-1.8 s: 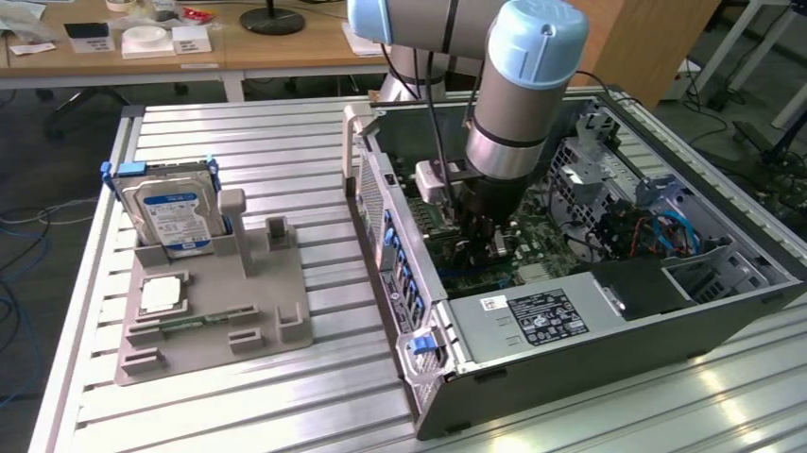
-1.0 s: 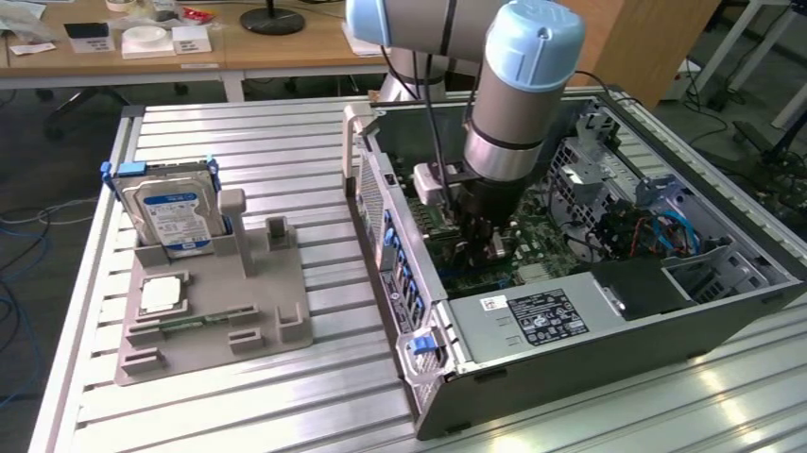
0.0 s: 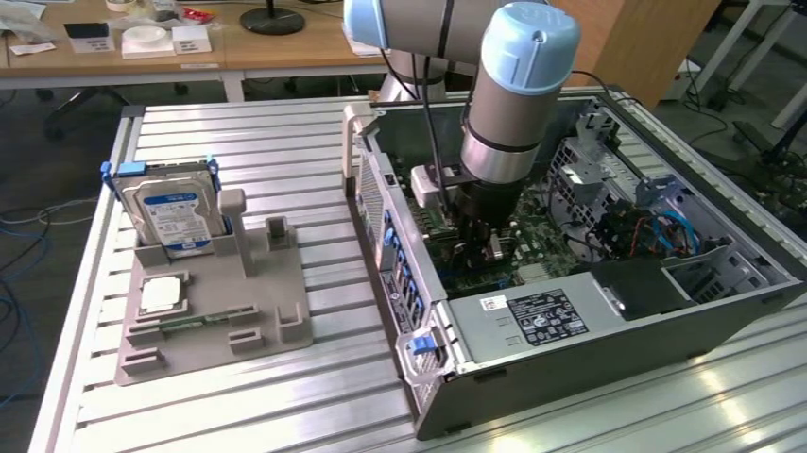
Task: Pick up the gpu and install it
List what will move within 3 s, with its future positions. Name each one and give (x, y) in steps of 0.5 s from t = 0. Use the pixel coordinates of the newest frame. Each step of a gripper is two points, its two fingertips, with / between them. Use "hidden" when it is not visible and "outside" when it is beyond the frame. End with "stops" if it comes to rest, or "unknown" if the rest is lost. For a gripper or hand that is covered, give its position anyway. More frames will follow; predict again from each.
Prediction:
gripper: (461, 261)/(465, 272) (459, 261)/(464, 272) (460, 255)/(467, 270) (464, 245)/(470, 260) (467, 234)/(474, 248) (471, 224)/(478, 239) (472, 228)/(476, 235)

